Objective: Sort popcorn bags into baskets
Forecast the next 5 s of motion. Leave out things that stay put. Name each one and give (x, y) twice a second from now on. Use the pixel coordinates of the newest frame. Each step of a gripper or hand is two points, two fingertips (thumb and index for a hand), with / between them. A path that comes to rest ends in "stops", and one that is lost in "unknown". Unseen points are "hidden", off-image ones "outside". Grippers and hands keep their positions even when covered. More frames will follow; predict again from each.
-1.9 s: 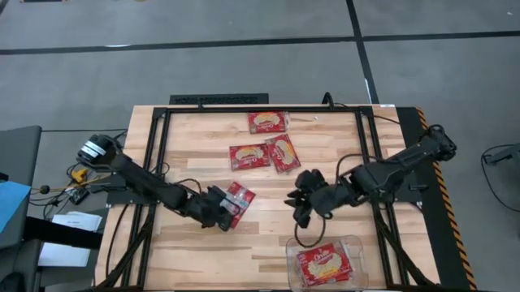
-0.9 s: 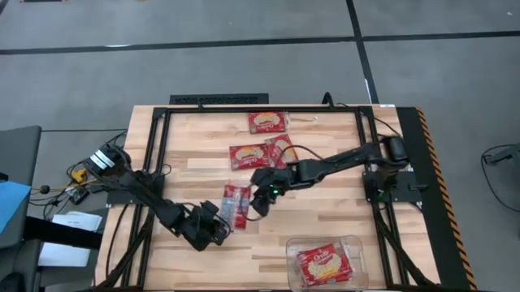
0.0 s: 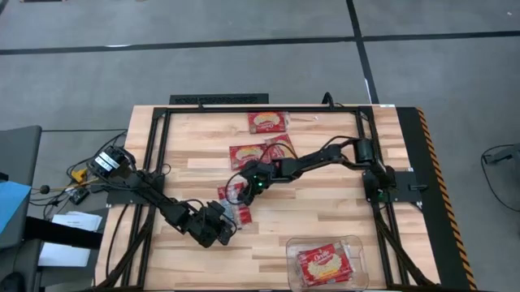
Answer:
red popcorn bag with nutrition label: (235, 205) (233, 204) (247, 196) (295, 207) (317, 236) (340, 264) (323, 266) stops
passer-by's hand: outside outside (490, 19)/(482, 21) (471, 73)/(464, 75) outside outside outside outside outside outside outside
robot's left gripper: (226, 224)/(226, 224) (228, 222)/(228, 222) (227, 224)/(227, 224) (221, 208)/(221, 208) (221, 208)/(221, 208) (219, 207)/(219, 207) (219, 206)/(219, 206) (218, 206)/(218, 206) (219, 205)/(219, 205) (231, 170)/(231, 170) (231, 161)/(231, 161)
robot's right gripper: (238, 201)/(244, 193) (240, 200)/(240, 200) (254, 192)/(254, 192) (305, 201)/(305, 201) (345, 229)/(345, 229) (339, 256)/(339, 256) (323, 255)/(323, 255) (325, 259)/(323, 257) (326, 260)/(318, 252) (287, 198)/(286, 186) (271, 171)/(271, 160)

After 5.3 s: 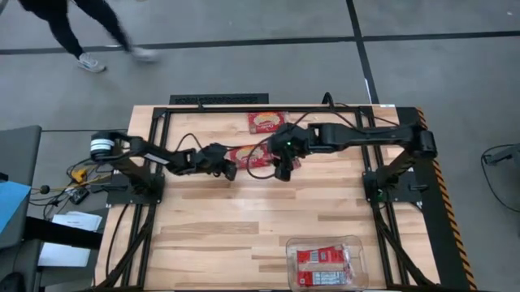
red popcorn bag: (249, 156) (253, 155) (252, 155) (252, 155) (252, 156) (252, 157) (258, 165) (276, 165) (293, 198) (304, 226) (308, 246)
robot's left gripper: (237, 163)/(237, 163) (235, 171)/(235, 171) (235, 172)/(235, 172) (235, 172)/(235, 172) (235, 172)/(235, 172) (236, 172)/(236, 172) (239, 170)/(239, 170) (241, 177)/(241, 177) (237, 179)/(237, 179) stops
robot's right gripper: (267, 162)/(268, 152) (263, 155)/(269, 144) (260, 147)/(271, 139) (262, 146)/(273, 138) (257, 156)/(266, 149) (263, 155)/(264, 154) (268, 152)/(268, 152) (280, 157)/(280, 157) (295, 185)/(295, 185) (318, 227)/(318, 227) (323, 251)/(323, 251)

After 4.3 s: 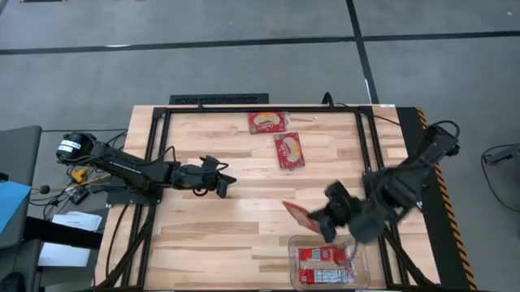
red popcorn bag: (302, 217) (306, 238) (310, 259) (315, 261) (327, 262) stops
robot's left gripper: (237, 179)/(237, 179) (237, 177)/(237, 177) (236, 177)/(236, 177) (236, 177)/(236, 177) (235, 176)/(235, 176) (236, 173)/(236, 173) (268, 150)/(268, 150) (283, 156)/(283, 156) (278, 159)/(278, 159) (286, 152)/(286, 152) (284, 155)/(284, 155)
robot's right gripper: (307, 215)/(308, 215) (325, 241)/(325, 241) (318, 257)/(318, 257) (330, 258)/(331, 257) (353, 252)/(355, 250) (330, 227)/(337, 218) (318, 161)/(328, 153) (313, 150)/(323, 146) (303, 152)/(312, 150) stops

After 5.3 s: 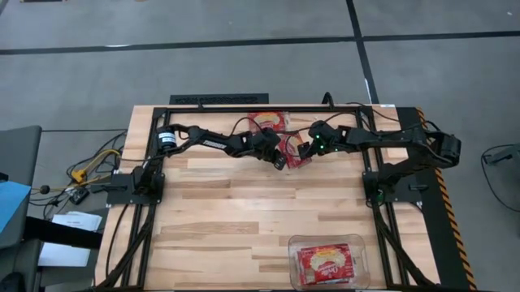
red popcorn bag: (293, 149) (293, 149) (293, 149) (293, 149) (285, 155) (278, 181) stops
robot's left gripper: (283, 155)/(283, 155) (287, 147)/(287, 147) (283, 150)/(283, 150) (284, 159)/(284, 159) (254, 134)/(254, 134) (248, 161)/(248, 161) (265, 179)/(265, 179) (268, 185)/(268, 185) (264, 186)/(264, 186) stops
robot's right gripper: (301, 150)/(310, 148) (301, 148)/(310, 146) (299, 146)/(308, 144) (299, 149)/(306, 147) (288, 162)/(288, 162) (277, 190)/(277, 190) (284, 189)/(284, 188) (291, 187)/(294, 185) (285, 182)/(296, 178) (279, 180)/(289, 175) (279, 186)/(281, 184)

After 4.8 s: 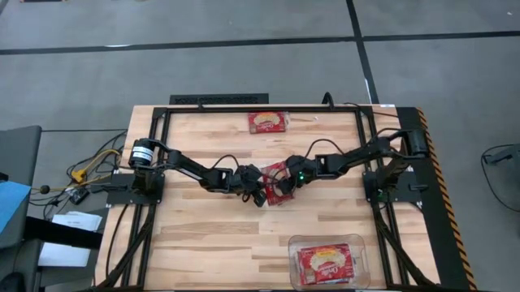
red popcorn bag: (277, 183) (285, 185) (304, 208) (327, 249) (327, 267) (330, 271) stops
red popcorn bag: (267, 122) (267, 122) (267, 122) (267, 122) (267, 122) (267, 122) (267, 122) (267, 122) (267, 123) (271, 141) (277, 165)
robot's left gripper: (263, 186)/(263, 186) (262, 192)/(262, 192) (240, 178)/(240, 178) (230, 172)/(230, 172) (231, 176)/(231, 176) (231, 174)/(231, 174) (252, 148)/(252, 148) (259, 122)/(259, 122) (257, 128)/(257, 128) (248, 158)/(248, 158) (259, 191)/(259, 191)
robot's right gripper: (277, 187)/(283, 183) (278, 186)/(278, 186) (315, 207)/(314, 205) (339, 257)/(338, 255) (338, 263)/(337, 260) (335, 262)/(330, 251) (322, 231)/(320, 220) (321, 190)/(323, 184) (318, 185)/(320, 179) (317, 181)/(319, 175) (315, 175)/(326, 165)

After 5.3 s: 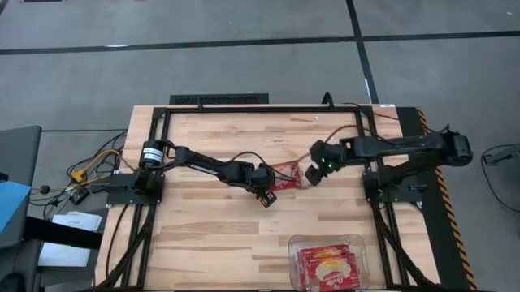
red popcorn bag: (281, 176) (281, 177) (282, 179) (284, 176) (304, 197) (327, 238) (334, 262) (332, 266) (328, 265) (324, 263) (320, 262)
robot's left gripper: (259, 195)/(259, 195) (259, 195)/(259, 195) (261, 195)/(261, 195) (259, 192)/(259, 192) (244, 175)/(244, 175) (239, 168)/(239, 168) (239, 169)/(239, 169) (239, 169)/(239, 169) (238, 167)/(241, 170) (246, 179)/(248, 185) (240, 163)/(241, 171)
robot's right gripper: (308, 173)/(318, 164) (295, 167)/(303, 159) (290, 177)/(296, 170) (292, 172)/(293, 171) (317, 192)/(317, 192) (346, 233)/(346, 233) (350, 256)/(351, 256) (348, 258)/(350, 256) (354, 263)/(358, 258) (353, 249)/(354, 246) (342, 191)/(340, 187)

